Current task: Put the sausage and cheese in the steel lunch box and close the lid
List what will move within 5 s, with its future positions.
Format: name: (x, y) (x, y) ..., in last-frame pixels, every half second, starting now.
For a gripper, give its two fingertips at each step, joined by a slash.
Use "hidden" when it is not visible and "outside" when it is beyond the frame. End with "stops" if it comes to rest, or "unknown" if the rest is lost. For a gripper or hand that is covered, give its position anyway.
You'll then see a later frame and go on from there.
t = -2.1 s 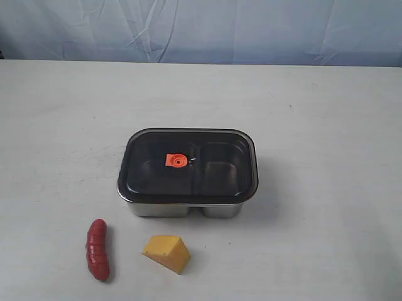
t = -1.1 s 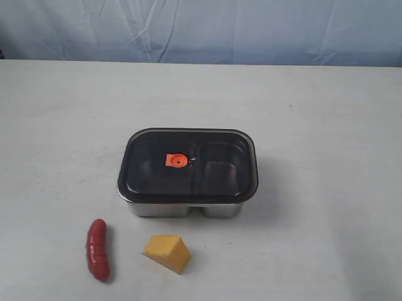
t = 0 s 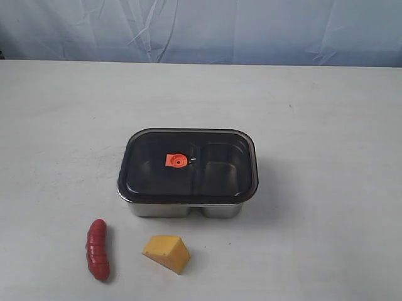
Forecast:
dark transparent lid with orange valve: (188, 166) (187, 166) (186, 165) (185, 165) (177, 155) (195, 114) (222, 70) (327, 5) (351, 87) (375, 168) (363, 189)
steel two-compartment lunch box: (187, 173) (187, 173) (187, 173) (187, 173) (183, 176) (209, 165) stops
robot's right gripper: outside (288, 148)/(293, 150) (242, 169)/(265, 181) (245, 171)/(248, 173) (236, 152)/(238, 154) (245, 106)/(248, 107) (282, 66)/(285, 65) (370, 12)/(375, 8) outside (401, 203)/outside (356, 216)/(357, 214)

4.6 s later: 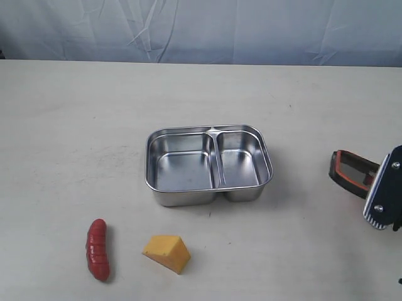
dark transparent lid with orange valve: (377, 179) (360, 192) (347, 201) stops
yellow cheese wedge: (167, 253) (167, 253) (167, 253) (167, 253) (167, 253) (166, 251) (163, 244) (161, 237) (159, 232) stops
robot's right gripper: (395, 215)/(396, 211) (355, 219)/(356, 216) (349, 235)/(365, 208) (262, 233)/(280, 211) (180, 255)/(199, 233) (169, 254)/(192, 226) (167, 256)/(193, 229) (165, 246)/(200, 221) (159, 234)/(194, 211) (161, 248)/(198, 229) (151, 235)/(188, 215)

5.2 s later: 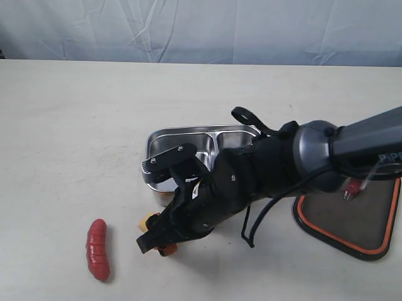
red sausage: (97, 250) (97, 250) (97, 250) (97, 250) (97, 250) (97, 250) (99, 248) (102, 247) (97, 232) (156, 183) (199, 154)
yellow cheese wedge: (158, 230) (163, 226) (166, 228) (221, 177) (250, 165) hidden hidden hidden (252, 169) stops
robot's right gripper: (154, 241)/(190, 221) (159, 241)/(180, 229) (145, 240)/(167, 223) (240, 164)/(260, 156) (228, 167)/(266, 154) (185, 171)/(220, 163) (97, 234)/(136, 218) (82, 256)/(120, 237) (90, 255)/(111, 241) (165, 152)/(184, 141) (188, 158)/(204, 149)

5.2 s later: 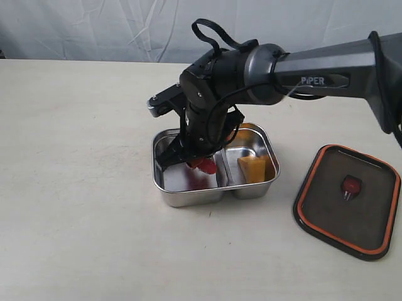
dark transparent lid with orange valve: (347, 201) (347, 201) (347, 201) (347, 201) (347, 201) (347, 200) (355, 204) (367, 210) (376, 202) (381, 189) (364, 167)
red sausage: (198, 157) (198, 170) stops
robot's right gripper: (189, 165)/(204, 155) (181, 169)/(209, 153) (246, 131)/(266, 118) (378, 240)/(398, 224) (368, 257)/(384, 240) (351, 253)/(366, 238) (357, 251)/(361, 247) (352, 247)/(353, 246) (357, 226)/(359, 225) (363, 214)/(365, 213) (353, 202)/(355, 201)

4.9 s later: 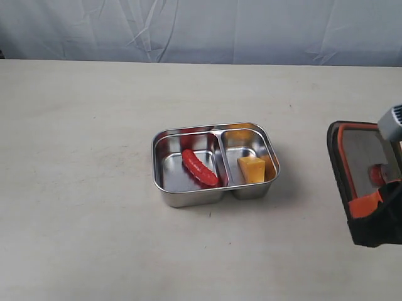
dark transparent lid with orange valve: (370, 176) (339, 133) (296, 120) (263, 111) (243, 159) (226, 146) (213, 151) (200, 156) (188, 123) (202, 104) (214, 105)
robot's left gripper: outside outside (9, 183)/(9, 182) (19, 82)/(18, 81) (127, 72)/(127, 72) (113, 89)/(113, 89) (120, 102)/(121, 101) (119, 101)/(124, 78) (125, 105)/(132, 111) (122, 142)/(126, 160) (71, 85)/(74, 89)
robot's right gripper: (352, 211)/(354, 210) (325, 171)/(327, 171) (292, 167)/(293, 166) (264, 171)/(265, 169) (265, 255)/(265, 251) (264, 258)/(263, 252) (214, 210)/(214, 207) (217, 222)/(218, 219) (204, 181)/(204, 178) (221, 183)/(221, 179) (244, 193)/(244, 189)

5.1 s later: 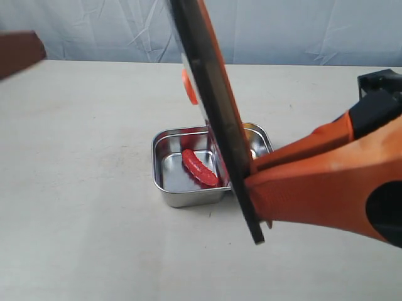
dark transparent lid with orange valve: (217, 107) (218, 100) (213, 106) (205, 117) (202, 99) (216, 55) (253, 41) (269, 20) (249, 16) (233, 14) (223, 11)
robot's left gripper: (48, 42)/(50, 41) outside outside (54, 64)/(55, 64) (94, 58)/(94, 59) (69, 67)/(70, 67) (72, 69)/(72, 69) (75, 87)/(75, 88) (129, 145)/(129, 146) (145, 139)/(154, 179) (157, 119)/(169, 157)
robot's right gripper: (243, 192)/(243, 188) (242, 184)/(243, 180) (242, 182)/(242, 178) (247, 236)/(246, 230) (246, 233)/(245, 226) (210, 150)/(210, 147) (266, 58)/(266, 58) (272, 22)/(273, 23) (237, 30)/(238, 31) (232, 33)/(232, 34) (222, 15)/(222, 16)

